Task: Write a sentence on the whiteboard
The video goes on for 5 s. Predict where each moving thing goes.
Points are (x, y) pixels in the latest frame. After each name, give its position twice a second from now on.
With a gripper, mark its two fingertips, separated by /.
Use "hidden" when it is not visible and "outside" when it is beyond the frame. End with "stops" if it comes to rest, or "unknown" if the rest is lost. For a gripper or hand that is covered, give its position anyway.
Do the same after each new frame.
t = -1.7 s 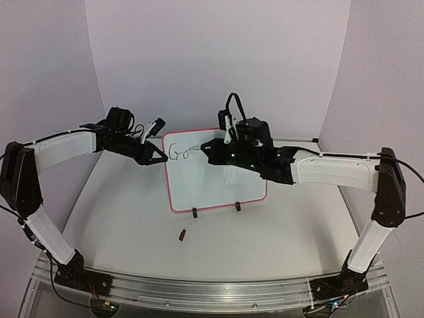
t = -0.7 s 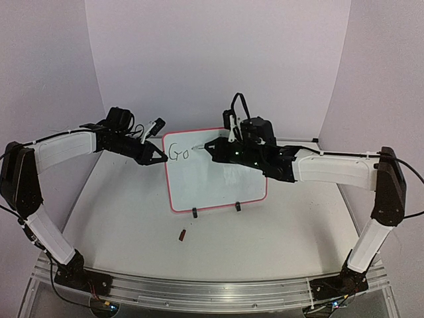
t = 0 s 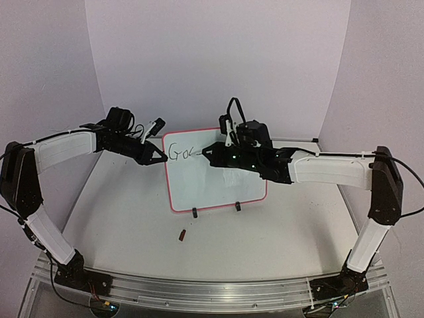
whiteboard marker: (203, 152) (205, 151) (205, 148) (205, 146) (209, 146) (213, 146) (210, 147) (209, 150) (210, 149) (211, 148) (212, 146)
right gripper: (202, 154)/(202, 150) (204, 153)/(205, 149) (205, 149)/(205, 146) (204, 146)/(205, 143) (208, 146)/(209, 143) (212, 147)/(213, 144) (209, 148)/(210, 144) (208, 150)/(208, 148) (209, 149)/(209, 147) (209, 149)/(210, 145) (211, 146)/(211, 143)

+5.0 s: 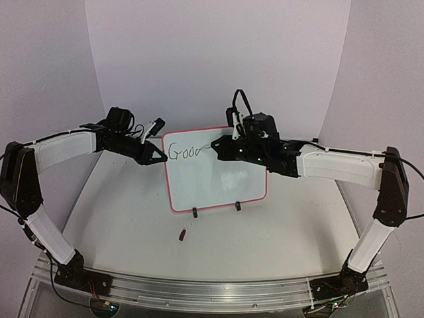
whiteboard marker: (212, 146) (213, 141) (214, 143) (212, 147) (213, 150) (213, 150) (221, 149) (228, 149) (228, 149) (226, 146) (230, 144)
right gripper: (211, 146)/(211, 143) (212, 142)/(213, 139) (212, 144)/(213, 140) (211, 147)/(212, 145) (212, 150)/(212, 147) (212, 151)/(212, 148) (220, 149)/(221, 146) (228, 149)/(228, 145) (227, 149)/(228, 146) (226, 146)/(227, 144) (229, 144)/(230, 141)

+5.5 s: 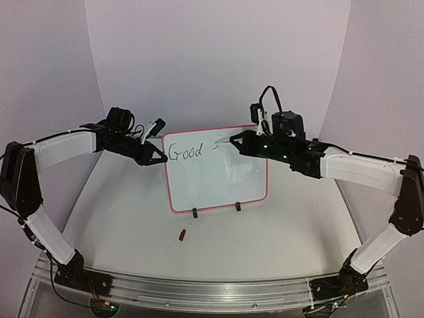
whiteboard marker: (230, 140) (229, 139) (228, 143) (228, 148) (228, 150) (231, 145) (233, 140) (233, 139) (232, 148) stops
right gripper: (229, 141)/(230, 138) (228, 140)/(229, 136) (228, 144)/(228, 141) (227, 148)/(228, 145) (228, 151)/(228, 147) (230, 146)/(231, 143) (233, 140)/(233, 138) (232, 139)/(233, 136) (231, 148)/(232, 145) stops

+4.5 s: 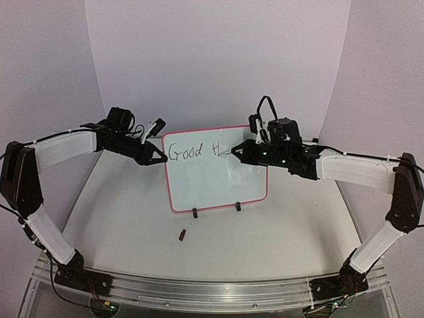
whiteboard marker: (232, 152) (233, 148) (236, 146) (236, 153) (237, 154) (244, 146) (244, 148) (240, 146) (238, 147) (238, 150) (241, 145)
right gripper: (231, 152)/(232, 149) (232, 149)/(233, 146) (235, 146)/(236, 143) (235, 154)/(236, 150) (236, 154)/(237, 151) (244, 146)/(244, 143) (243, 148)/(244, 145) (240, 146)/(240, 143) (237, 148)/(238, 145) (238, 150)/(238, 147) (240, 145)/(241, 141)

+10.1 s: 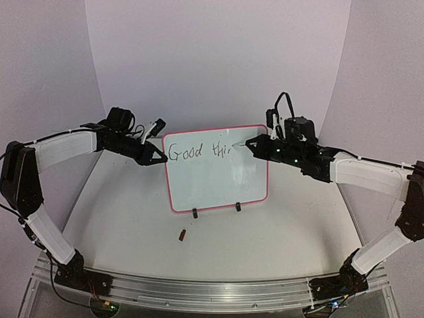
whiteboard marker: (246, 144) (246, 149) (246, 151) (249, 152) (250, 151) (251, 147) (247, 148) (248, 151) (249, 149) (248, 152) (248, 158)
right gripper: (245, 144)/(246, 142) (245, 149)/(246, 146) (245, 151)/(246, 147) (248, 152)/(249, 148) (249, 151)/(250, 148) (250, 147)/(251, 144) (246, 148)/(247, 145) (247, 151)/(248, 148) (248, 149)/(249, 146) (248, 152)/(249, 149) (248, 159)/(248, 156)

